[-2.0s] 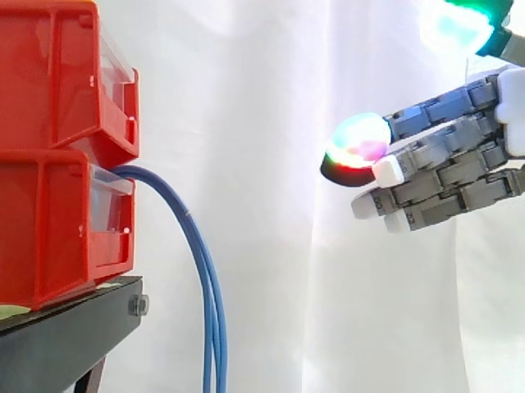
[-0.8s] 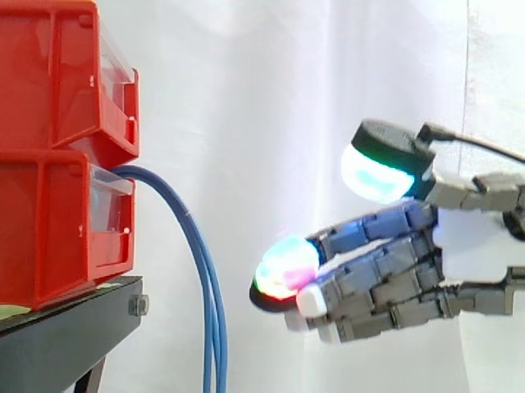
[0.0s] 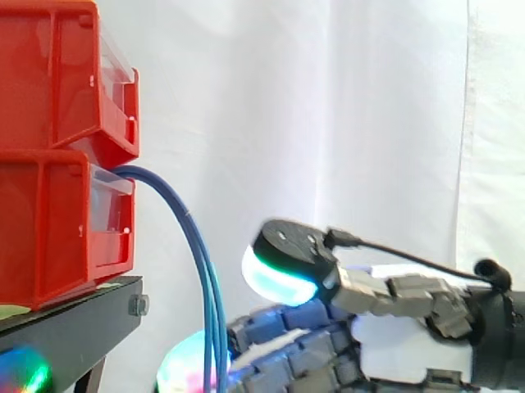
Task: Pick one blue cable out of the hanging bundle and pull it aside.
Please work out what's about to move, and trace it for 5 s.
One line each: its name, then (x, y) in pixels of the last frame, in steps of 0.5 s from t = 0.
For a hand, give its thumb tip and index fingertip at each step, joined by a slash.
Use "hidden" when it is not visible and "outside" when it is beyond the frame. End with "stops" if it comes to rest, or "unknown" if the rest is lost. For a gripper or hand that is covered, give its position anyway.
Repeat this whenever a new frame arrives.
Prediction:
blue cable: (204, 249) (206, 244) (207, 245) (211, 248) (219, 249) (223, 248) (229, 246) (243, 242) (258, 229) (273, 215) (288, 205)
blue cable: (200, 252) (199, 246) (202, 247) (209, 250) (217, 250) (221, 249) (227, 248) (240, 245) (256, 231) (271, 218) (285, 207)
blue cable: (196, 255) (195, 249) (199, 249) (206, 253) (214, 253) (218, 251) (224, 250) (238, 247) (253, 234) (268, 220) (279, 209)
red plastic bin: (64, 82) (56, 75) (57, 76) (63, 81) stops
five-fingered robot hand: (250, 270)/(167, 373) (209, 173)/(120, 291) (202, 156)/(120, 269) (203, 174)/(138, 258) (202, 196)/(159, 243) (202, 192)/(164, 235) (206, 194)/(170, 228) (226, 221)/(182, 225) (232, 197)/(198, 213) (238, 173)/(214, 200) (247, 158)/(227, 188)

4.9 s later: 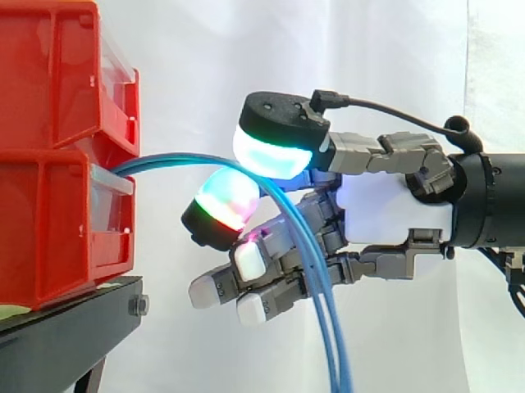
blue cable: (285, 205) (298, 205) (299, 198) (296, 196) (308, 183) (320, 169) stops
blue cable: (283, 207) (295, 206) (294, 200) (291, 199) (299, 185) (309, 172) stops
blue cable: (281, 210) (270, 209) (285, 202) (287, 201) (240, 227) (193, 253) stops
five-fingered robot hand: (244, 154)/(226, 190) (262, 174)/(231, 182) (252, 134)/(236, 181) (250, 142)/(239, 182) (259, 133)/(249, 165) (267, 112)/(258, 148) (262, 85)/(258, 151) (264, 115)/(260, 151) (275, 124)/(259, 151) (279, 102)/(261, 154) (265, 114)/(262, 151)

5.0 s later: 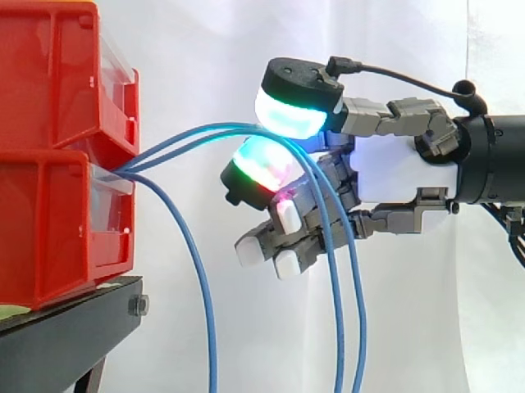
blue cable: (317, 170) (319, 172) (317, 171) (315, 170) (315, 172) (317, 172) (314, 172) (314, 173) (316, 197) (316, 212) (315, 210)
blue cable: (308, 174) (306, 174) (301, 176) (296, 179) (298, 179) (300, 179) (298, 181) (240, 229) (215, 252) stops
five-fingered robot hand: (265, 114)/(262, 151) (271, 116)/(260, 150) (268, 107)/(258, 151) (266, 98)/(256, 152) (265, 111)/(256, 153) (270, 104)/(257, 154) (270, 117)/(260, 152) (272, 129)/(266, 157) (291, 170)/(284, 196) (301, 194)/(295, 220) (300, 193)/(294, 219)

